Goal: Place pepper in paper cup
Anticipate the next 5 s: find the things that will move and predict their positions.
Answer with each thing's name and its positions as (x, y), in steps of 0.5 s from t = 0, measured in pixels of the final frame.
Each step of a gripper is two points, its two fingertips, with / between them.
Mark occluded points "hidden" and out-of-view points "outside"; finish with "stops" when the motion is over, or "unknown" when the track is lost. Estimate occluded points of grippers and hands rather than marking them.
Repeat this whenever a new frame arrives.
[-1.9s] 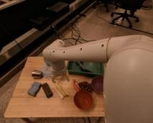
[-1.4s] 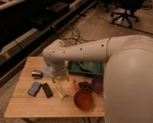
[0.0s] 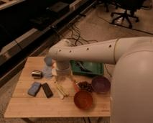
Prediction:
robot's right gripper: (55, 79)/(70, 78) (59, 79)/(75, 79) (63, 79)/(78, 80) (65, 79)/(80, 81) (65, 79)/(80, 81) (65, 79)/(80, 81) (70, 83)/(84, 85) (71, 83)/(84, 85) (71, 85)/(84, 87) (70, 84)/(83, 85) (69, 82)/(82, 84)

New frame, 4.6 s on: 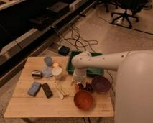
bunch of dark grapes: (85, 87) (85, 87) (85, 87) (85, 87) (85, 87) (86, 87) (87, 87) stops
robot's right gripper: (70, 84)/(83, 85) (69, 83)/(82, 84) (67, 83)/(80, 84) (64, 85)/(77, 85) (62, 88)/(76, 88) (64, 89)/(78, 89) (67, 89)/(80, 89) (70, 90)/(82, 90) (72, 90)/(81, 91) (75, 90)/(76, 90) (76, 86)/(77, 86)

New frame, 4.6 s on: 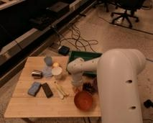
red pepper: (77, 88) (76, 83) (76, 78) (74, 76) (74, 76) (74, 73) (74, 70) (70, 68) (67, 67) (65, 66) (62, 65)
robot's right gripper: (75, 90)/(76, 90) (76, 84)/(77, 84) (75, 77)/(76, 77) (72, 74)/(73, 75) (71, 75)/(73, 75) (72, 72)/(73, 73) (71, 70)/(72, 70) (68, 68)/(69, 68) (66, 67)/(67, 67) (61, 66)/(62, 65) (60, 65)/(61, 65)

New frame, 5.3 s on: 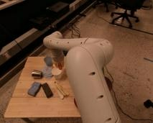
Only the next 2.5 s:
red pepper: (60, 65) (57, 65) (56, 67) (56, 68) (56, 70) (56, 71)
robot's right gripper: (58, 65)/(59, 65) (55, 65)/(56, 64) (53, 66)/(54, 66) (51, 67)/(52, 67) (52, 69)/(53, 69) (52, 70)/(56, 69)

